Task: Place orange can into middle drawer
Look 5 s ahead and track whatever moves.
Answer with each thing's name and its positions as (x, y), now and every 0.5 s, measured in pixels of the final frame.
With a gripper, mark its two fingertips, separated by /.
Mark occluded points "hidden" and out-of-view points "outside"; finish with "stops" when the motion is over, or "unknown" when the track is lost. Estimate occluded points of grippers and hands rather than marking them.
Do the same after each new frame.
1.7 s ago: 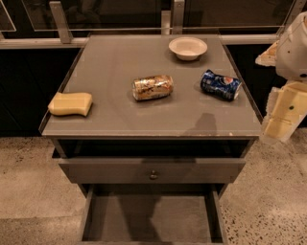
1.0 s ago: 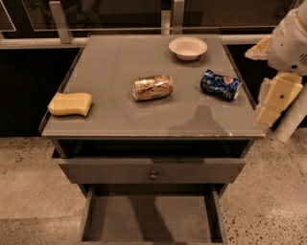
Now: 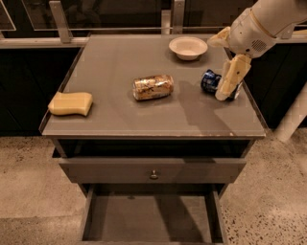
orange can: (153, 88) (153, 88) (153, 88) (153, 88) (153, 88) (153, 88) (154, 88) (155, 89) (159, 79) (152, 61) (96, 58)
robot gripper: (220, 97)/(208, 42) (198, 95)/(185, 46) (181, 97)/(167, 54) (172, 103)/(159, 65) (166, 103)/(157, 71) (162, 99)/(157, 75) (160, 98)/(158, 77) (161, 99)/(159, 78) (165, 92)/(166, 67) (158, 81)/(164, 47) (110, 86)/(116, 37)

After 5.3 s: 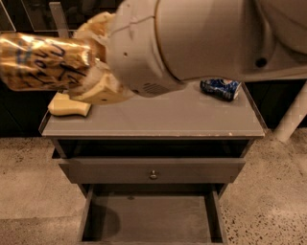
orange can: (50, 63) (89, 93) (136, 123) (140, 125) (159, 137) (174, 149) (179, 154) (182, 168) (189, 187) (188, 198) (186, 202)
robot gripper: (71, 95)/(76, 35) (100, 124)/(108, 71) (136, 148)/(150, 105) (139, 149)/(154, 107) (155, 159)/(170, 124) (169, 167)/(185, 138) (174, 171)/(190, 144) (176, 184)/(193, 161) (181, 201)/(199, 183) (180, 211)/(199, 195) (179, 216)/(198, 202)

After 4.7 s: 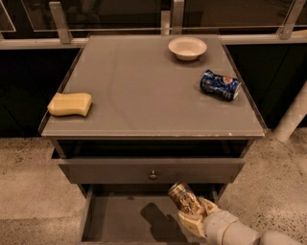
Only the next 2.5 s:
orange can: (187, 201) (186, 203) (185, 208) (185, 213) (184, 215) (183, 216)
robot gripper: (179, 214)/(198, 199) (179, 217)/(198, 203) (178, 220)/(197, 209) (178, 225)/(195, 216) (177, 226)/(194, 218) (177, 227)/(194, 219)

